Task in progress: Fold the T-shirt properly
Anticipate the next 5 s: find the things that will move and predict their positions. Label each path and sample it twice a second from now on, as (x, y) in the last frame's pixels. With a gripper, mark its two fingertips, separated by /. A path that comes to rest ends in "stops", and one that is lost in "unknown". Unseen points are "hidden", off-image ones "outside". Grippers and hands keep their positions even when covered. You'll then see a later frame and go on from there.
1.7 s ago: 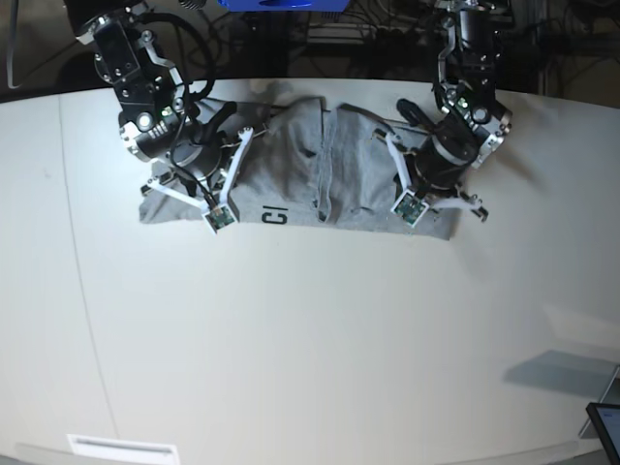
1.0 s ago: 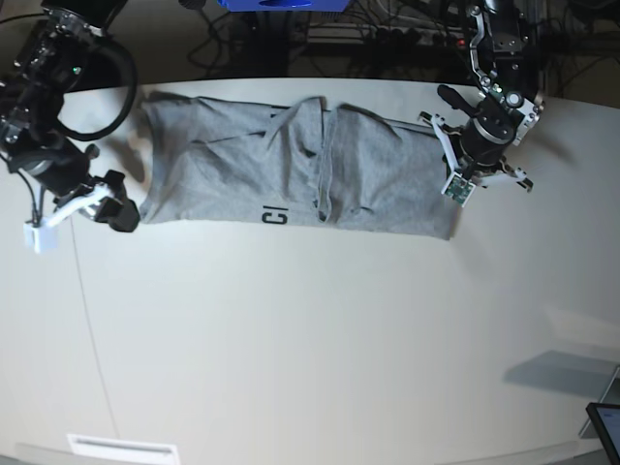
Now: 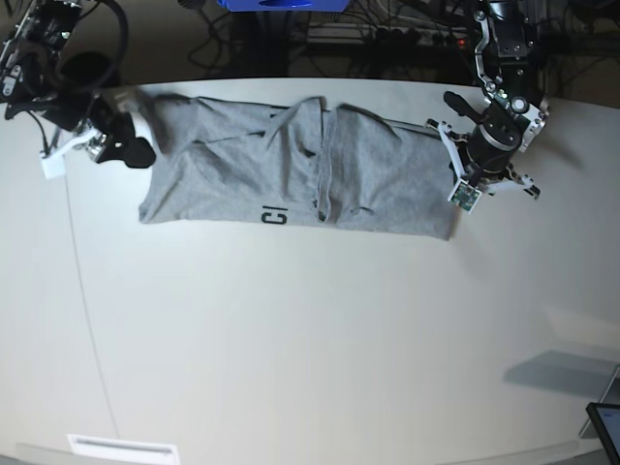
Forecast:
grey T-shirt with black lettering: (299, 170) (299, 169) (299, 169) (298, 169) (298, 169) (298, 169) (273, 169) (264, 176) (267, 176) (262, 177) (268, 178)
robot's left gripper: (458, 188)/(458, 188) (459, 188)/(459, 188) (457, 188)/(457, 187) (504, 190)/(504, 190) (518, 163)/(518, 163) (469, 174)/(468, 174) (414, 172)/(414, 172) (397, 171)/(397, 171) (365, 170)/(365, 170) (334, 163)/(333, 163) (344, 166)/(344, 166)
robot's right gripper: (150, 160)/(136, 138) (194, 161)/(180, 141) (205, 165)/(190, 146) (209, 162)/(202, 154) (205, 160)/(204, 159) (199, 158)/(198, 157) (171, 163)/(170, 161) (192, 186)/(191, 185) (224, 188)/(223, 186) (239, 190)/(238, 189) (263, 183)/(262, 182)

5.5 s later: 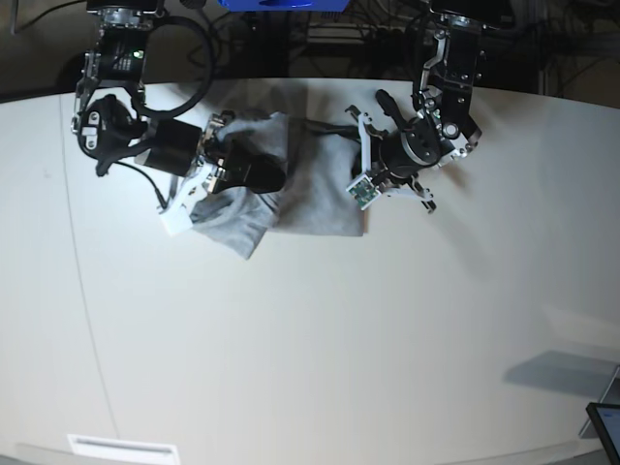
robot's left gripper: (360, 170)/(360, 170) (372, 170)/(372, 170) (416, 178)/(415, 178) (441, 176)/(441, 176) (431, 186)/(431, 185) (426, 184)/(425, 184) (426, 185)/(425, 184) (425, 183)/(425, 183) (426, 183)/(425, 183) (422, 184)/(422, 183) (421, 185)/(420, 185)
robot's right gripper: (276, 182)/(275, 181) (299, 185)/(284, 175) (314, 176)/(297, 167) (281, 188)/(267, 179) (197, 214)/(187, 199) (225, 219)/(216, 202) (254, 219)/(244, 204) (321, 219)/(304, 207) (308, 228)/(290, 218) (264, 219)/(259, 216) (247, 188)/(247, 187)

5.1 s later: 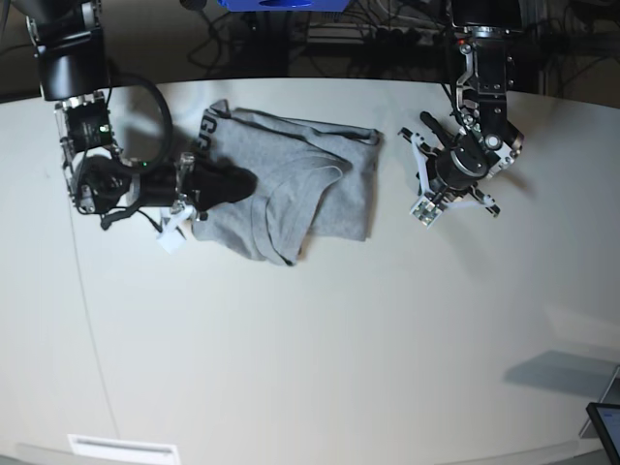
robot's left gripper: (421, 185)/(421, 185) (420, 166)/(419, 166) (390, 106)/(390, 105) (366, 104)/(366, 104) (367, 111)/(367, 110) (414, 119)/(414, 118) (453, 165)/(452, 164) (476, 145)/(475, 145) (486, 148)/(486, 148) stops
robot's right gripper: (248, 186)/(247, 185) (260, 202)/(260, 202) (199, 229)/(199, 229) (176, 256)/(176, 256) (183, 245)/(183, 245) (205, 231)/(205, 231) (278, 155)/(277, 155) (307, 154)/(307, 154) (342, 128)/(314, 140) (363, 153)/(327, 169) (335, 166)/(300, 180)

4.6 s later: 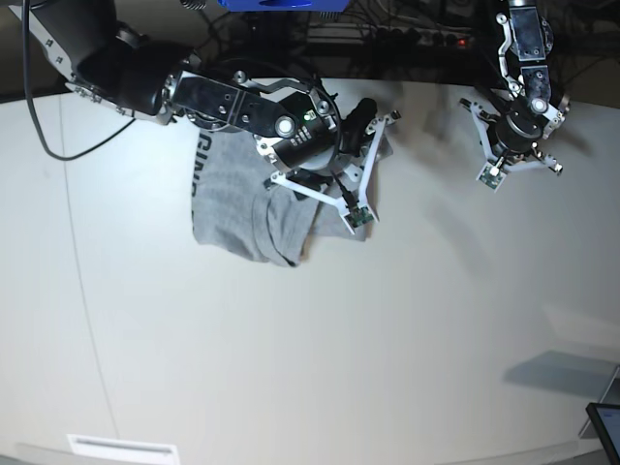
grey T-shirt with black lettering: (282, 183) (283, 182) (295, 180) (307, 178) (309, 177) (315, 176) (321, 173) (328, 170) (337, 167) (323, 172) (316, 174)
robot's left gripper: (486, 149)/(485, 148) (485, 149)/(485, 148) (481, 148)/(480, 148) (410, 184)/(410, 183) (372, 183)/(372, 183) (375, 181)/(374, 181) (384, 179)/(384, 178) (403, 169)/(403, 169) (441, 163)/(441, 163) (426, 161)/(425, 161) (430, 171)/(430, 171)
robot's right gripper: (362, 165)/(327, 181) (335, 166)/(300, 180) (341, 165)/(337, 167) (359, 161)/(355, 163) (368, 161)/(364, 163) (382, 163)/(378, 165) (396, 160)/(391, 162) (399, 150)/(395, 152) (413, 149)/(409, 151) (359, 184)/(355, 185) (356, 173)/(353, 175)

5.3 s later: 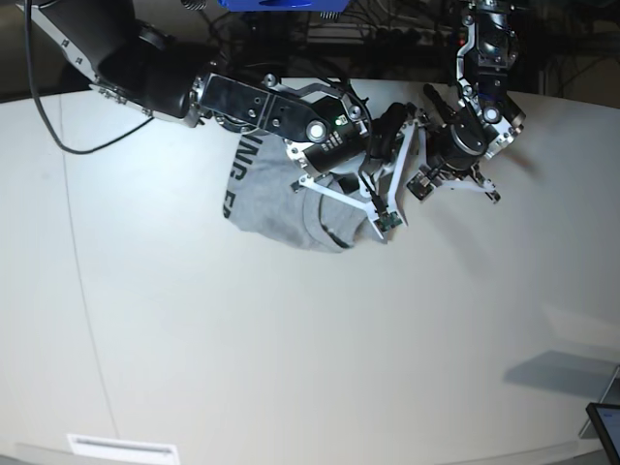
robot's left gripper: (419, 170)/(419, 170) (418, 170)/(418, 170) (418, 170)/(418, 170) (425, 169)/(425, 169) (439, 125)/(439, 125) (437, 118)/(437, 118) (429, 132)/(429, 132) (426, 132)/(425, 131) (424, 134)/(424, 134) (401, 138)/(401, 138) (402, 143)/(402, 143)
robot's right gripper: (380, 169)/(376, 171) (393, 166)/(389, 168) (396, 151)/(365, 163) (411, 155)/(374, 172) (317, 224)/(284, 229) (274, 220)/(274, 220) (262, 204)/(261, 204) (244, 250)/(244, 250) (186, 244)/(186, 244) (200, 244)/(200, 244) (212, 246)/(212, 246)

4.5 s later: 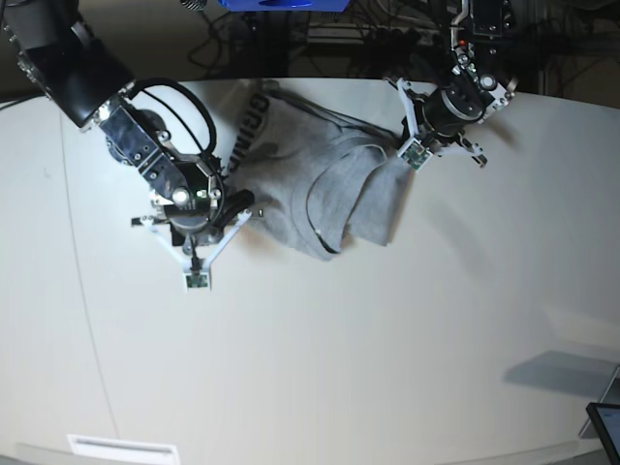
grey T-shirt with black lettering: (317, 171) (317, 172) (317, 172) (319, 178) (321, 183) (322, 187) (328, 191) stops
robot's left gripper: (401, 138)/(401, 138) (402, 143)/(402, 143) (404, 145)/(404, 145) (411, 184)/(411, 184) (395, 207)/(395, 207) (386, 237)/(385, 237) (377, 262)/(377, 262) (365, 271)/(364, 271) (436, 276)/(436, 276) (451, 193)/(451, 193) (468, 181)/(468, 181)
robot's right gripper: (200, 244)/(200, 244) (212, 246)/(212, 246) (216, 241)/(215, 241) (218, 225)/(217, 225) (235, 213)/(234, 213) (251, 187)/(250, 187) (269, 170)/(269, 170) (279, 157)/(279, 157) (234, 194)/(233, 194) (183, 223)/(183, 223) (209, 164)/(209, 164)

